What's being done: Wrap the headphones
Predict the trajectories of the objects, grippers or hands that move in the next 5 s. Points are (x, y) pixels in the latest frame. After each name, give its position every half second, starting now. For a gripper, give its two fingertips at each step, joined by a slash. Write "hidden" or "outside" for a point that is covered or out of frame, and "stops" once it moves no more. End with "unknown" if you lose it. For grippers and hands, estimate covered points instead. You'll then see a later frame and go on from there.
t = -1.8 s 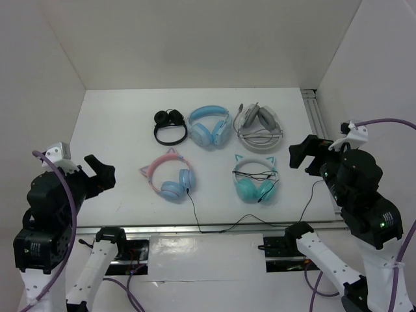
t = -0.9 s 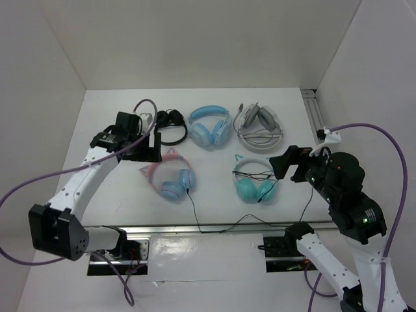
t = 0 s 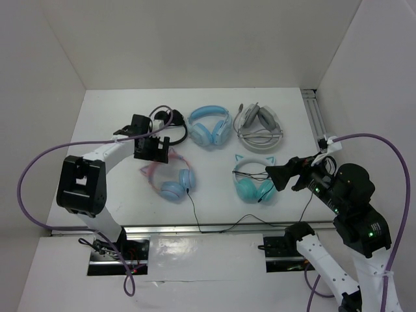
pink and blue cat-ear headphones with black cable: (170, 177) (170, 177) (179, 176) (184, 183) (168, 156) (157, 140) (149, 132) (142, 126) (132, 119) (121, 110) (116, 107)
robot's left gripper: (149, 159)/(167, 162) (156, 161)/(169, 164) (162, 168)/(163, 168) (168, 178)/(168, 178) (148, 153)/(149, 153) (115, 141)/(116, 141) (114, 129)/(115, 129) (109, 130)/(110, 130) (103, 127)/(104, 127) (83, 116)/(84, 116) (83, 117)/(84, 116)
robot's right gripper: (267, 166)/(288, 160) (267, 166)/(288, 160) (269, 163)/(290, 157) (266, 163)/(288, 158) (252, 166)/(267, 154) (239, 117)/(251, 109) (205, 154)/(214, 137) (198, 157)/(210, 140) (204, 157)/(209, 151) (212, 153)/(220, 145) (233, 148)/(233, 148)

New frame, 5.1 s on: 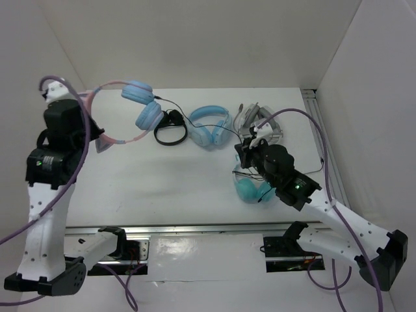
pink and blue cat-ear headphones with black cable: (124, 112) (168, 136) (202, 169) (206, 204) (200, 205) (196, 182) (192, 161) (190, 144) (172, 123) (162, 106) (153, 97)
robot's left gripper: (92, 122)/(92, 121) (140, 131)/(141, 131) (181, 148)/(182, 149) (197, 175)/(198, 176) (190, 173)/(190, 174) (173, 154)/(173, 155) (160, 142)/(161, 143) (157, 136)/(158, 136) (134, 121)/(135, 121) (124, 114)/(125, 113) (117, 106)/(118, 105)
robot's right gripper: (236, 145)/(236, 145) (233, 127)/(233, 127) (225, 147)/(225, 147) (239, 138)/(239, 138) (239, 138)/(239, 138) (228, 140)/(228, 140) (198, 163)/(198, 163) (186, 174)/(186, 172) (184, 185)/(185, 180) (180, 209)/(180, 204) (177, 225)/(176, 217)

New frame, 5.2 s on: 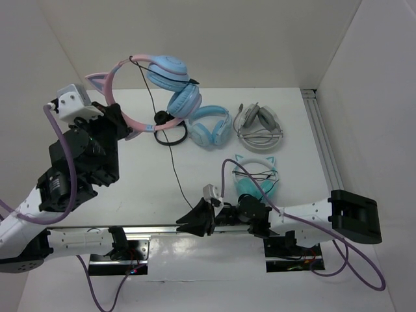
pink and blue cat-ear headphones with black cable: (151, 94) (161, 125) (177, 162) (178, 181) (179, 200) (177, 207) (175, 188) (181, 162) (184, 148) (180, 143) (177, 141)
robot's left gripper: (115, 104)/(116, 104) (125, 128)/(126, 127) (144, 157)/(145, 157) (148, 164)/(149, 164) (159, 177)/(160, 178) (158, 181)/(159, 181) (148, 161)/(149, 161) (154, 145)/(155, 145) (149, 132)/(150, 132) (144, 132)/(146, 132) (142, 132)/(143, 132)
robot's right gripper: (176, 229)/(176, 223) (167, 238)/(167, 238) (173, 203)/(173, 203) (193, 181)/(193, 181) (218, 149)/(218, 149) (221, 135)/(221, 135) (206, 156)/(206, 156) (186, 177)/(187, 176) (183, 181)/(185, 175) (188, 180)/(190, 174) (186, 180)/(189, 172)

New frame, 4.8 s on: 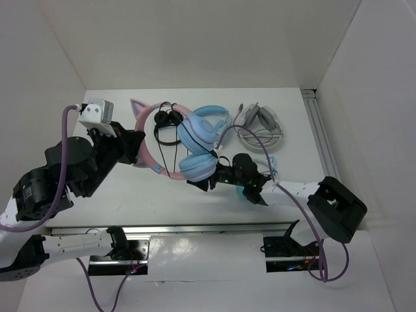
pink and blue cat-ear headphones with black cable: (177, 141) (177, 141) (176, 142) (178, 143) (176, 144) (176, 143) (168, 138) (167, 134) (169, 145) (175, 173) (179, 199)
robot's left gripper: (142, 132)/(143, 132) (142, 132)/(143, 132) (141, 134)/(142, 134) (144, 135)/(145, 135) (142, 135)/(143, 136) (142, 135)/(143, 135) (138, 135)/(139, 135) (123, 135)/(124, 135) (132, 147)/(133, 147) (149, 160)/(150, 161) (159, 180)/(160, 180)
robot's right gripper: (187, 180)/(190, 173) (184, 179)/(186, 173) (181, 178)/(185, 170) (178, 174)/(179, 172) (177, 175)/(178, 174) (174, 180)/(175, 178) (176, 179)/(176, 178) (174, 213)/(175, 212) (173, 221)/(173, 219) (189, 206)/(189, 205) (197, 197)/(198, 195)

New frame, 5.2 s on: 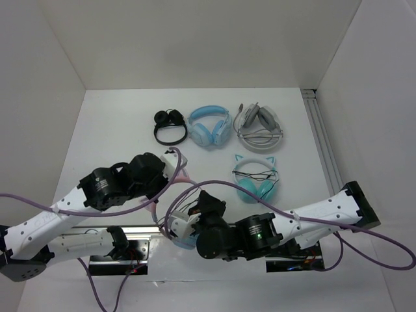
pink and blue cat-ear headphones with black cable: (180, 209) (184, 216) (181, 213) (177, 196) (162, 172) (144, 155) (131, 145) (125, 136) (121, 130) stops
robot's left gripper: (165, 186)/(166, 187) (172, 186)/(173, 187) (168, 184)/(168, 184) (160, 174)/(160, 174) (141, 166)/(142, 166) (116, 159)/(117, 159) (107, 163)/(108, 163) (99, 145)/(100, 144) (99, 145)/(112, 131) (90, 137)/(106, 121) (111, 189)/(132, 184)
robot's right gripper: (201, 193)/(201, 191) (211, 185)/(212, 184) (218, 183)/(223, 173) (227, 182)/(243, 160) (238, 166)/(263, 149) (229, 168)/(257, 152) (226, 171)/(253, 155) (217, 184)/(241, 167) (213, 188)/(236, 171) (213, 181)/(239, 169) (233, 183)/(258, 173)

